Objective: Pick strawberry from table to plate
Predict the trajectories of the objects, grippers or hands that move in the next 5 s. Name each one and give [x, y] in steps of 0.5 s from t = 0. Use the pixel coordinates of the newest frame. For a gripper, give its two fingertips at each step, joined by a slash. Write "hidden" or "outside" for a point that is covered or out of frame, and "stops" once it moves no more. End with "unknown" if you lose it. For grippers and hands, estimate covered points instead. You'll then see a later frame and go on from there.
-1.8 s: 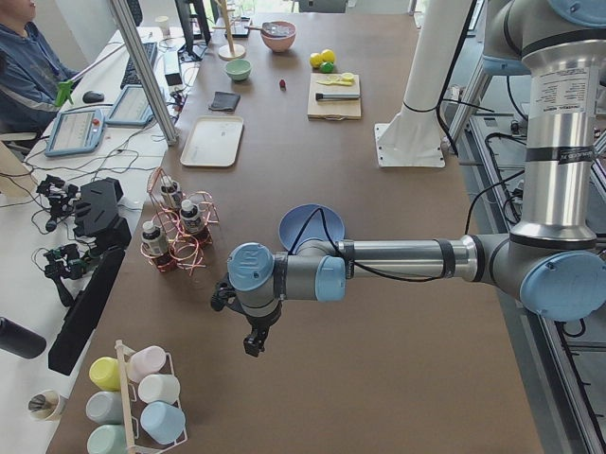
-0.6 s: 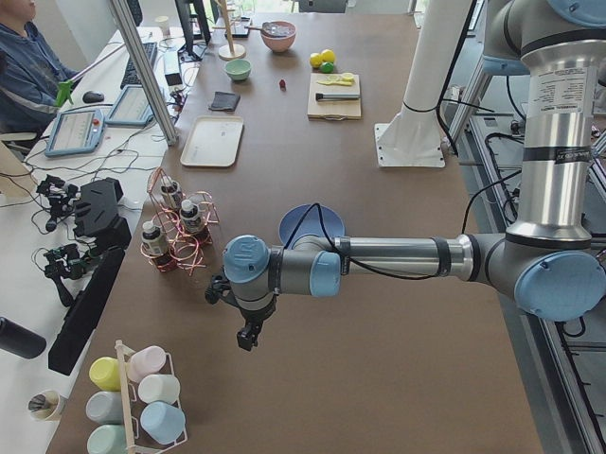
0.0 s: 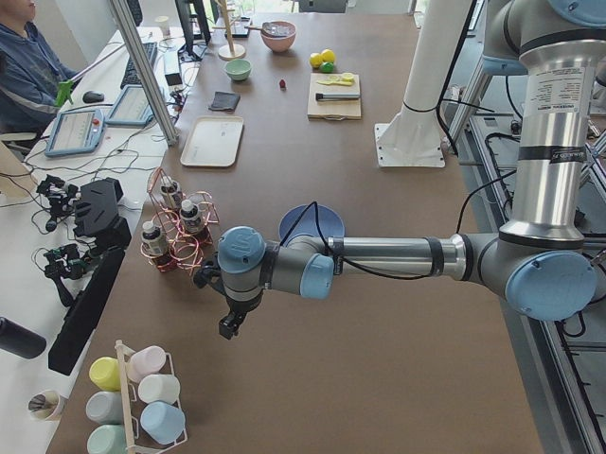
blue plate: [312, 228] [312, 228] [312, 228] [312, 228] [312, 228] [312, 228] [313, 227] [314, 225] [301, 189] [288, 155] [290, 148]
robot's left gripper: [235, 333]/[256, 303] [232, 303]/[253, 277] [247, 283]/[261, 257] [270, 270]/[280, 246] [284, 269]/[293, 244] [293, 269]/[302, 247] [298, 264]/[305, 249] [301, 253]/[301, 252] [289, 219]/[289, 218] [276, 177]/[276, 176] [284, 159]/[284, 158]
robot's right gripper: outside outside [299, 0]/outside [296, 6]/outside [296, 8]/[295, 0] stops

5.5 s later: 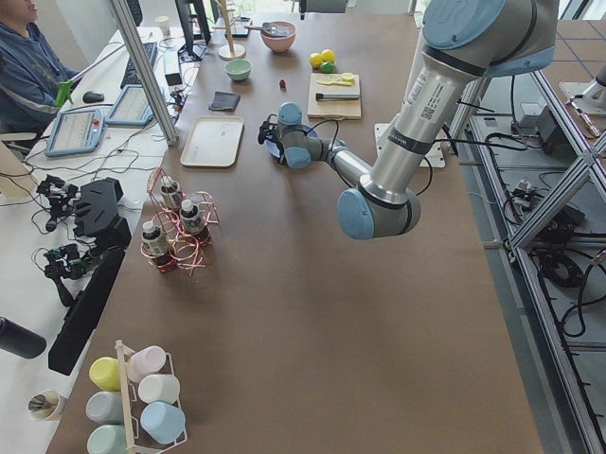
red strawberry: [282, 84] [282, 84] [282, 84] [282, 84] [282, 84] [282, 84] [282, 84] [282, 84] [283, 90] [286, 105] [289, 120]
robot's left gripper: [282, 161]/[283, 158] [260, 180]/[268, 161] [240, 223]/[255, 202] [246, 296]/[261, 267] [259, 324]/[270, 291] [266, 328]/[276, 295] [266, 327]/[276, 294] [267, 327]/[277, 294] [276, 333]/[285, 299] stops
robot's right gripper: [295, 12]/[294, 5] [288, 20]/[288, 13] [278, 41]/[281, 34] [274, 63]/[278, 55] [274, 75]/[277, 66] [273, 82]/[276, 72] [273, 83]/[276, 74] [275, 82]/[276, 79] [271, 84]/[273, 81] [271, 99]/[274, 95] [282, 119]/[284, 115]

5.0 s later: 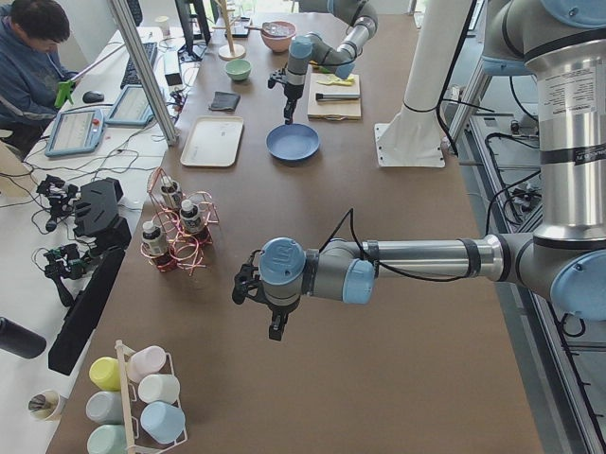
red strawberry: [289, 121] [289, 128] [290, 134] [291, 140] stops
robot's right gripper: [283, 120]/[285, 116] [283, 132]/[285, 128] [285, 138]/[287, 133] [285, 140]/[287, 135] [279, 135]/[284, 122] [265, 99]/[269, 85] [260, 58]/[259, 44] [270, 28]/[265, 17] [287, 8]/outside [298, 2]/outside [300, 2]/outside

